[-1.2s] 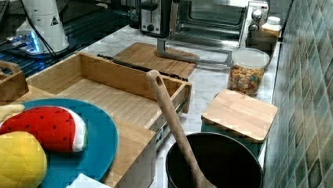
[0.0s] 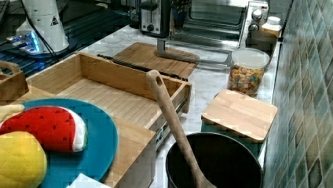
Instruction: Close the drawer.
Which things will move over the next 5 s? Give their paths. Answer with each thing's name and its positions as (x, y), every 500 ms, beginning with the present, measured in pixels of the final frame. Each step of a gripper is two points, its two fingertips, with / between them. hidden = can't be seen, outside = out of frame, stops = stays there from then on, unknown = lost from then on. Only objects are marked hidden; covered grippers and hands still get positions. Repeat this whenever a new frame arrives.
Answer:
wooden drawer with black handle: (111, 96) (111, 96) (111, 96) (110, 97) (109, 98) (99, 106) (85, 118) (71, 130) (56, 143) stops
black robot gripper: outside outside (146, 68)/(149, 69) (150, 71)/(153, 72) (154, 73)/(157, 74) (148, 80)/(151, 81) (135, 91)/(138, 92) (122, 102)/(125, 103) (109, 113)/(112, 114) stops

